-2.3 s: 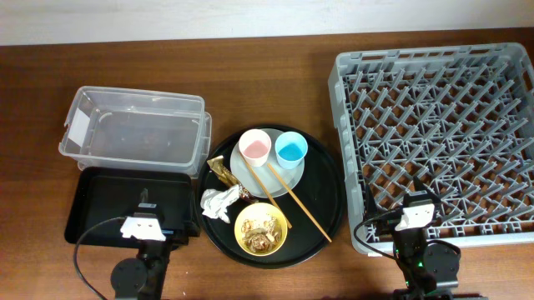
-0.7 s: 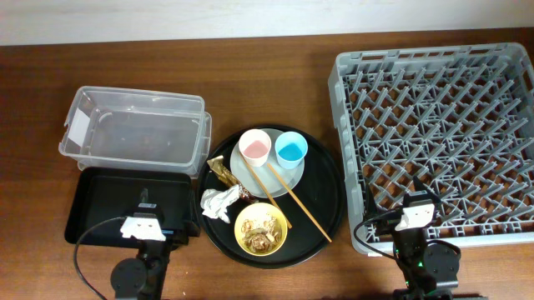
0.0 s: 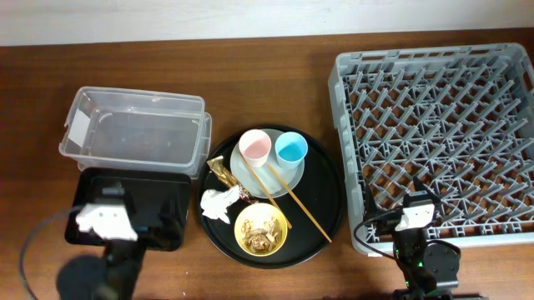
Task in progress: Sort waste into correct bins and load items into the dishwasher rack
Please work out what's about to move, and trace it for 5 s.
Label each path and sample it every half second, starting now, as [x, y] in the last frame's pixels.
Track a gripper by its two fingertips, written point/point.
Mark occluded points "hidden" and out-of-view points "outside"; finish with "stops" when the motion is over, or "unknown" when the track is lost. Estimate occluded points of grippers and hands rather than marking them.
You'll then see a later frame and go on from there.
crumpled white napkin: [219, 203] [219, 203] [219, 203] [219, 205] hidden [160, 136] stops
gold wrapper: [231, 179] [231, 179] [231, 179] [231, 179] [231, 179] [231, 179] [231, 179] [231, 179] [230, 182] hidden [151, 171]
robot's left gripper: [122, 184]/[174, 185] [184, 210]/[201, 208] [204, 202]/[224, 204] [207, 207]/[226, 208] [204, 173]/[204, 173] [145, 135]/[157, 131] [180, 162]/[203, 152] [232, 187]/[247, 183] [235, 190]/[242, 188] [229, 179]/[229, 179] [149, 126]/[149, 126]

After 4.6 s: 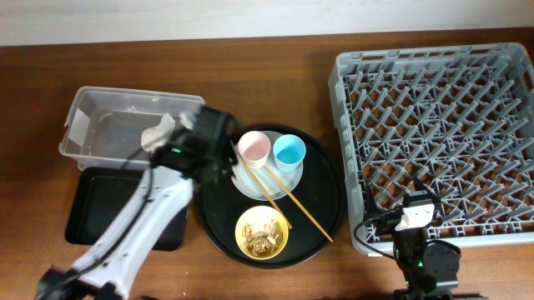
gold wrapper: hidden [151, 171] [150, 215] [152, 214] [149, 213] [145, 210] [144, 210] [144, 219] [120, 178] [107, 148] [119, 154]
robot's left gripper: [218, 153]/[218, 153] [150, 144]/[150, 144] [120, 223]/[141, 196] [109, 218]/[130, 192] [135, 234]/[151, 210] [131, 185]/[131, 185] [123, 219]/[143, 199] [128, 225]/[143, 207] [127, 202]/[127, 202] [104, 134]/[104, 133] [162, 140]/[188, 130]

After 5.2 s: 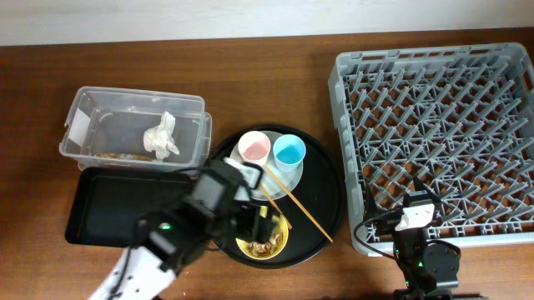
yellow bowl: [262, 232] [263, 232] [265, 232] [266, 232] [255, 227] [237, 219] [236, 218] [234, 217] [223, 214] [168, 196] [134, 191]
food scraps: [262, 239] hidden hidden hidden [256, 234] [239, 227] [237, 226] hidden hidden [140, 197] [125, 215]
robot's left gripper: [240, 203]/[275, 213] [280, 238]/[299, 249] [269, 227]/[286, 236] [241, 221]/[259, 230] [225, 218]/[244, 224] [191, 207]/[209, 213] [256, 216]/[273, 221] [255, 220]/[267, 223] [254, 225]/[254, 225] [171, 172]/[171, 172] [133, 183]/[133, 183]

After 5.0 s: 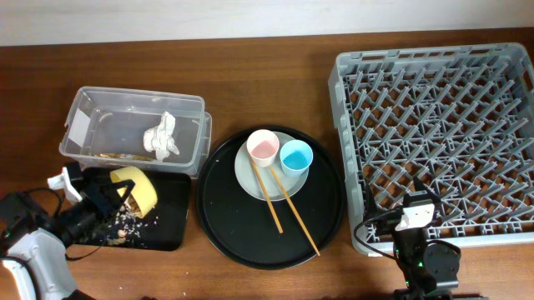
yellow bowl: [134, 191] [127, 188] [109, 184] [120, 188] [159, 218] [157, 218] [157, 218] [157, 219] [156, 222] [143, 210] [120, 186]
robot's left gripper: [133, 183]/[133, 183] [124, 181]/[124, 181] [103, 183]/[103, 183] [101, 182]/[101, 181] [128, 174]/[128, 174] [136, 193]/[138, 190] [179, 210]/[188, 207] [174, 203]/[180, 200] [177, 211]/[178, 210] [159, 201]/[159, 201] [119, 175]/[119, 175]

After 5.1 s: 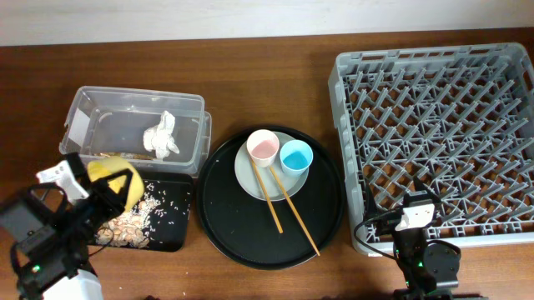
yellow bowl: [116, 182] [202, 202] [236, 227] [240, 227] stops
pink cup: [263, 148] [263, 148] [263, 148] [263, 148] [263, 149] [258, 140] [259, 130] [278, 145] [291, 149] [297, 147] [300, 147]
robot's left gripper: [129, 172]/[129, 172] [248, 209]/[248, 209] [243, 223]/[263, 227] [213, 147]/[247, 147] [232, 148]/[261, 147] [240, 143]/[240, 143] [238, 127]/[238, 127] [257, 145]/[257, 145] [287, 141]/[287, 141] [292, 145]/[292, 145] [295, 144]/[295, 144]
robot's right gripper: [368, 185]/[412, 178] [368, 185]/[412, 178] [368, 185]/[412, 178] [368, 185]/[412, 178] [368, 185]/[412, 178] [368, 185]/[412, 178] [368, 185]/[412, 178] [368, 185]/[412, 178] [353, 190]/[394, 171] [324, 173]/[330, 141] [304, 165]/[305, 147]

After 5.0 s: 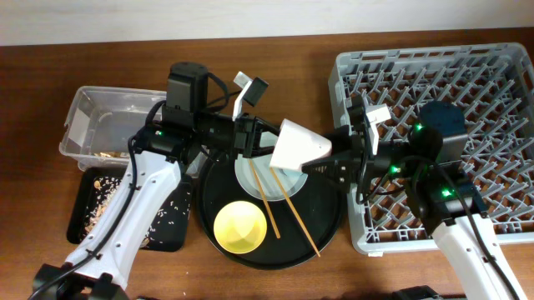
pink cup: [300, 147] [352, 106] [370, 93] hidden hidden [363, 112] stops
blue cup: [296, 157] [296, 157] [296, 157] [296, 157] [296, 157] [296, 157] [294, 122] [318, 116] [349, 123] [380, 129] [382, 145]
wooden chopstick: [263, 196] [263, 196] [263, 196] [263, 196] [266, 195] [270, 194] [281, 191] stops
robot's left gripper: [295, 144]/[295, 144] [202, 118]/[217, 110] [222, 144]/[246, 141] [219, 146]/[243, 143] [252, 144]/[273, 145] [281, 156]/[288, 156] [277, 115]/[277, 115] [292, 127]/[292, 127] [263, 108]/[278, 109] [184, 114]/[222, 102] [183, 114]/[221, 102]
robot's right gripper: [304, 165]/[305, 147] [353, 118]/[372, 118] [357, 107]/[377, 107] [357, 116]/[382, 116] [354, 117]/[397, 117] [362, 140]/[406, 140] [327, 150]/[358, 137] [314, 156]/[313, 124] [321, 137]/[332, 123] [384, 134]/[406, 137] [381, 154]/[402, 157]

